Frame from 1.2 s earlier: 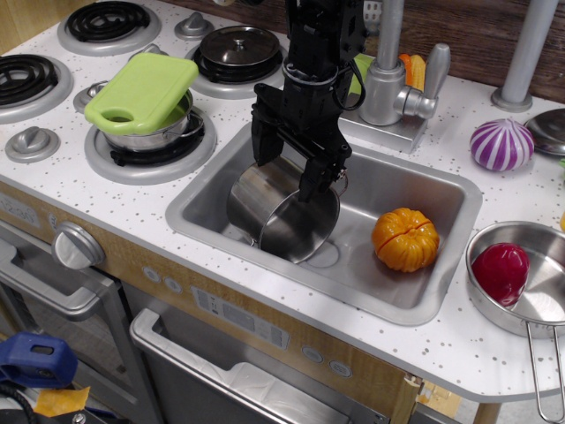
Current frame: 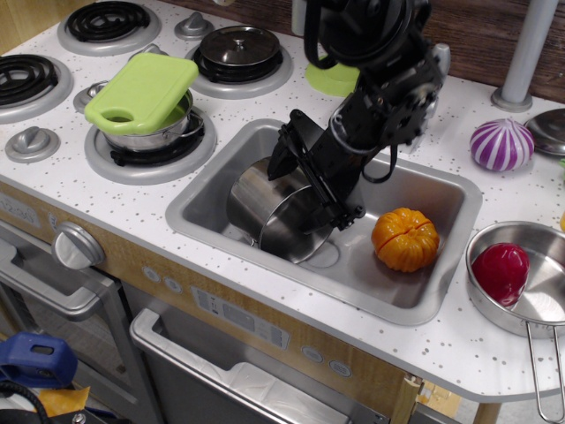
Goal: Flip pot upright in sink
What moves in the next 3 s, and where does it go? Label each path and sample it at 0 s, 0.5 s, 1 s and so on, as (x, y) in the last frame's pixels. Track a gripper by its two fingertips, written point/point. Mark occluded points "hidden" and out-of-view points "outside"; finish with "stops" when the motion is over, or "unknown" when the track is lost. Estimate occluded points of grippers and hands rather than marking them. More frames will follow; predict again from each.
stainless steel pot: (282, 210) (278, 209) (273, 207) (279, 208) (294, 212) (307, 212) (308, 203)
black robot gripper: (270, 178)/(305, 231) (253, 164)/(280, 219) (242, 160)/(261, 207) (242, 173)/(253, 197) (246, 182)/(254, 194) (255, 182)/(267, 203) (253, 173)/(275, 213)

